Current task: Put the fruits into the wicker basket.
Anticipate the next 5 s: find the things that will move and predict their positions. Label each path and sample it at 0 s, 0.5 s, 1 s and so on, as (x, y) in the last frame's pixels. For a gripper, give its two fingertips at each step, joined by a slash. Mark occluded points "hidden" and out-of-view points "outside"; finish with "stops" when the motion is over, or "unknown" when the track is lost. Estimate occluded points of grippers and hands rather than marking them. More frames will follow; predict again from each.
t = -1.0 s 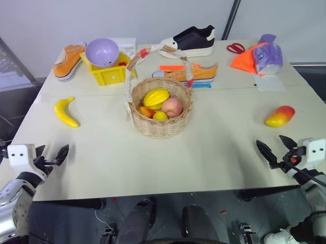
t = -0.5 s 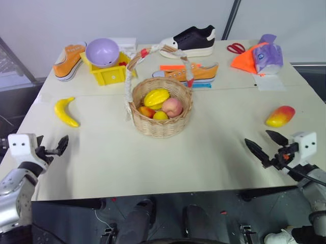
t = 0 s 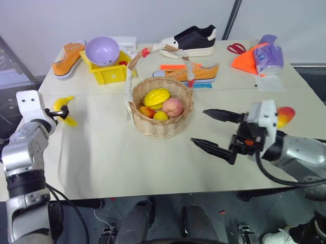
yellow banana: (63, 112) (63, 112) (61, 104) (89, 97) (153, 99) (164, 97) (159, 96) (159, 96) (156, 97) stops
red-yellow mango: (280, 116) (280, 116) (280, 116) (280, 116) (280, 116) (280, 116) (280, 116) (280, 115) (261, 101) (158, 91) (164, 112)
left gripper: (45, 108)/(66, 106) (55, 110)/(77, 111) (55, 110)/(63, 109) (81, 98)/(95, 102) (141, 96)/(153, 105) (166, 96)/(179, 112) (202, 112)/(211, 140) (200, 116)/(208, 143) (169, 110)/(178, 132) (130, 105)/(142, 123) (132, 106)/(145, 123)
right gripper: (191, 139)/(202, 111) (172, 143)/(182, 113) (172, 143)/(183, 114) (201, 129)/(213, 107) (204, 127)/(218, 107) (228, 123)/(244, 108) (273, 113)/(290, 107) (270, 116)/(284, 106) (250, 105)/(268, 101) (151, 100)/(169, 88) (170, 110)/(184, 87)

